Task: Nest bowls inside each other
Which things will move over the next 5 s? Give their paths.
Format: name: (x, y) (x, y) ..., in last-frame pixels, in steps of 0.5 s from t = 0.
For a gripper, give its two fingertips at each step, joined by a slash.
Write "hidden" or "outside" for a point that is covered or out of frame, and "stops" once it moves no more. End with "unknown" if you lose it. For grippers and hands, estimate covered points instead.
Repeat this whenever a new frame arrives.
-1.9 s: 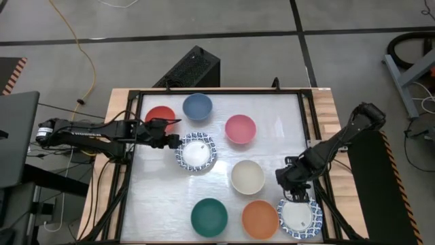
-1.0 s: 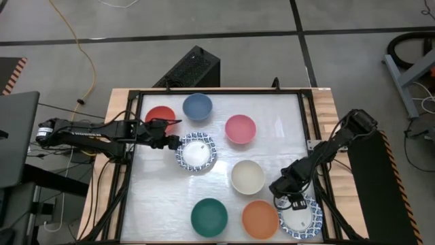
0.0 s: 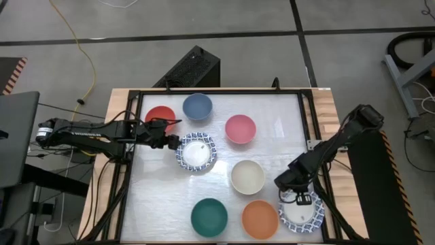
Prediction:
blue patterned paper plate: (301, 210) (297, 203) (292, 195) (267, 176) (229, 159) (212, 152) (201, 149) (197, 148) stops
robot's left gripper: (175, 141)/(182, 143) (175, 140)/(182, 141) (176, 141)/(182, 142) (171, 130)/(176, 129) (164, 119)/(169, 118) (163, 117)/(168, 116) (162, 115)/(167, 114) stops
robot's right gripper: (299, 193)/(299, 193) (299, 187)/(299, 186) (296, 179)/(296, 179) (275, 161)/(275, 161) (234, 144)/(234, 144) (211, 135)/(211, 135) (205, 134)/(205, 134) (207, 135)/(207, 135) (208, 137)/(209, 137) (207, 137)/(208, 136) (206, 140)/(208, 136)

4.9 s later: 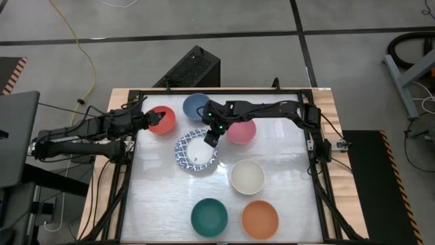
robot's left gripper: (160, 114)/(165, 113) (162, 116)/(167, 114) (165, 118)/(171, 118) (165, 118)/(171, 118) (165, 119)/(171, 119) (168, 128)/(176, 132) (162, 127)/(168, 135) (162, 131)/(167, 140) (159, 138)/(162, 142) (162, 141)/(162, 141) (166, 132)/(167, 133)
robot's right gripper: (206, 139)/(208, 136) (200, 138)/(203, 132) (205, 139)/(207, 133) (207, 145)/(207, 139) (212, 150)/(212, 147) (208, 140)/(208, 137) (213, 136)/(213, 133) (214, 140)/(214, 136) (214, 143)/(214, 139) stops

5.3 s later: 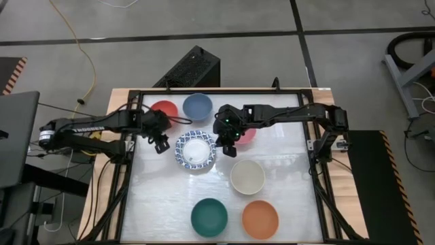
red bowl: (163, 114) (163, 113) (163, 113) (163, 112) (163, 112) (163, 112) (162, 113) (158, 116) (161, 116) (171, 126) (182, 128)
robot's left gripper: (166, 132)/(169, 138) (164, 126)/(167, 134) (164, 130)/(166, 135) (166, 133)/(166, 133) (166, 124)/(167, 126) (165, 125)/(168, 133) (164, 126)/(167, 134) (166, 129)/(166, 129) (170, 130)/(170, 130) (173, 143)/(173, 143) (180, 139)/(180, 139)
robot's right gripper: (215, 147)/(215, 143) (216, 146)/(216, 143) (216, 145)/(216, 142) (216, 146)/(216, 142) (216, 146)/(216, 142) (216, 146)/(216, 142) (216, 146)/(216, 142) (216, 146)/(216, 142) (216, 138)/(216, 135) (215, 124)/(216, 122) (212, 118)/(213, 115)

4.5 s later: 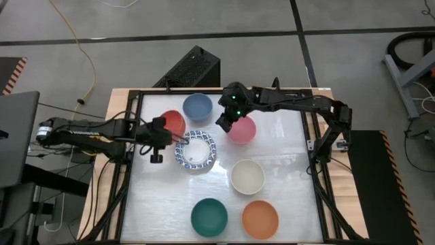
red bowl: (171, 126) (182, 128) (192, 131) (196, 134) (198, 139) (200, 141) (203, 142) (206, 135) (206, 120) (196, 128) (193, 135)
robot's left gripper: (173, 143)/(173, 143) (180, 139)/(180, 139) (184, 145)/(184, 145) (185, 146)/(185, 146) (185, 149)/(185, 149) (187, 149)/(187, 149) (189, 149)/(189, 149) (199, 142)/(194, 145) (188, 126)/(185, 134) (170, 118)/(171, 128) (158, 107)/(161, 116)
robot's right gripper: (215, 124)/(216, 122) (212, 118)/(213, 115) (217, 117)/(217, 113) (221, 137)/(215, 126) (219, 146)/(211, 137) (218, 153)/(210, 147) (218, 151)/(216, 150) (218, 148)/(217, 148) (213, 138)/(213, 138) (202, 145)/(202, 144) (200, 151)/(200, 151)

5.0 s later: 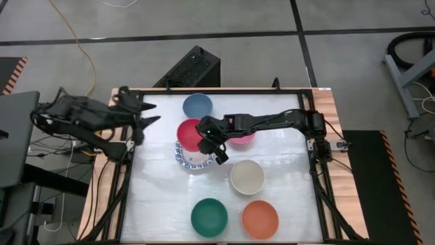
red bowl: (193, 135) (194, 140) (195, 145) (195, 148) (196, 149) stops
robot's left gripper: (158, 107)/(161, 116) (159, 115)/(161, 124) (160, 115)/(162, 124) (160, 114)/(162, 122) (164, 117)/(167, 125) (164, 117)/(167, 125) (164, 116)/(166, 124) (162, 112)/(165, 119) stops
robot's right gripper: (200, 151)/(200, 151) (201, 155)/(201, 154) (201, 157)/(201, 157) (205, 164)/(205, 163) (207, 164)/(205, 163) (209, 165)/(204, 159) (204, 156)/(199, 149) (203, 129)/(199, 122) (207, 120)/(203, 113) stops

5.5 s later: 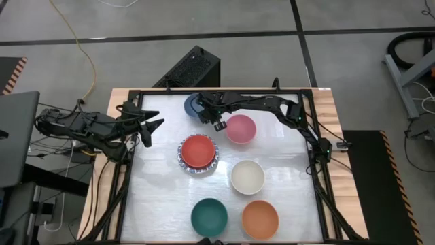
blue bowl: (198, 106) (205, 101) (207, 100) (205, 88) (202, 88) (197, 105) (193, 126) (193, 135) (194, 139) (194, 141) (194, 143)
robot's right gripper: (209, 117)/(208, 113) (210, 116)/(210, 115) (214, 116)/(213, 116) (211, 105)/(211, 105) (209, 103)/(209, 103) (206, 123)/(205, 122) (208, 140)/(207, 140) (210, 146)/(209, 145) (208, 150)/(208, 150) (209, 152)/(208, 152) (209, 156)/(209, 155)

